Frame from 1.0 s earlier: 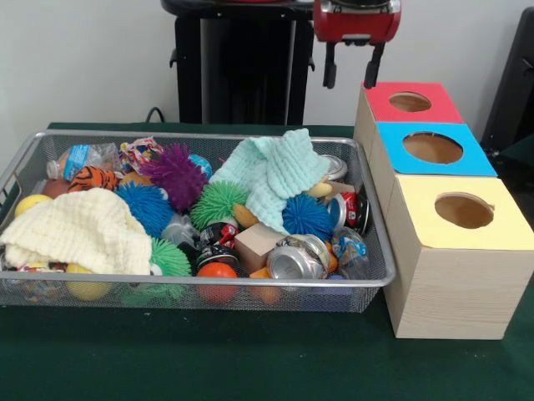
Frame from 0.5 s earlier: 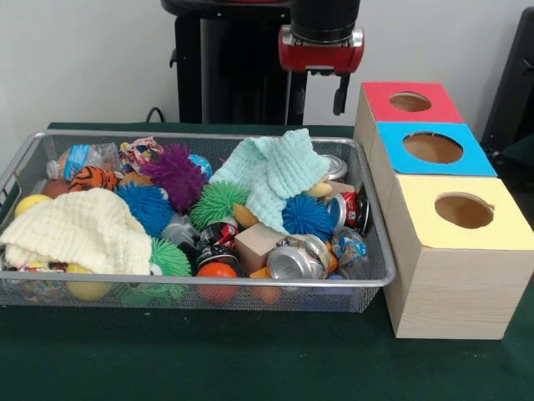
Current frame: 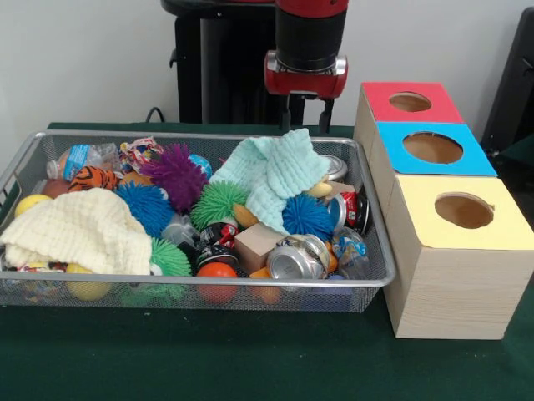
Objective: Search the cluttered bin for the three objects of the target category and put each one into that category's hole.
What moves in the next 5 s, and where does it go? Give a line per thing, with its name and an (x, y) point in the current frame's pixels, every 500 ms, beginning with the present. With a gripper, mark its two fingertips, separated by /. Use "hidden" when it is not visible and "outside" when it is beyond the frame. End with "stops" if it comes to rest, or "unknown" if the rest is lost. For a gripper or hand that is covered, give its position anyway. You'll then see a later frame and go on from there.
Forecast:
gripper: (314, 131)/(286, 129) (334, 125)/(308, 118) (338, 122)/(312, 113) (285, 129)/(261, 117) (276, 134)/(254, 122) (325, 130)/(302, 119) (339, 134)/(316, 122) (289, 132)/(269, 118) (285, 73)/(263, 59) (206, 34)/(190, 21) (109, 21)/(102, 9)

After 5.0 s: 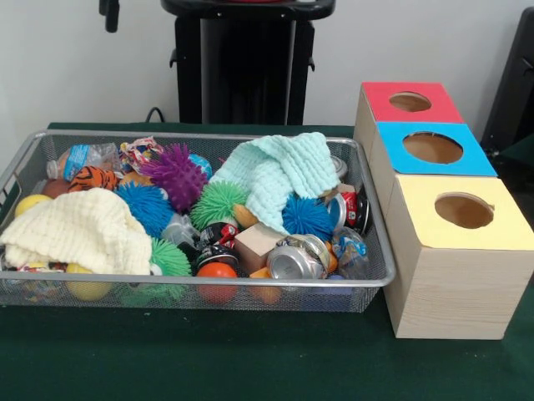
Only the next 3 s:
gripper: (103, 23)/(96, 11) (114, 55)/(105, 42) (122, 105)/(113, 92) (139, 127)/(128, 114) (133, 128)/(121, 116) (112, 126)/(101, 114) (105, 120)/(94, 109)

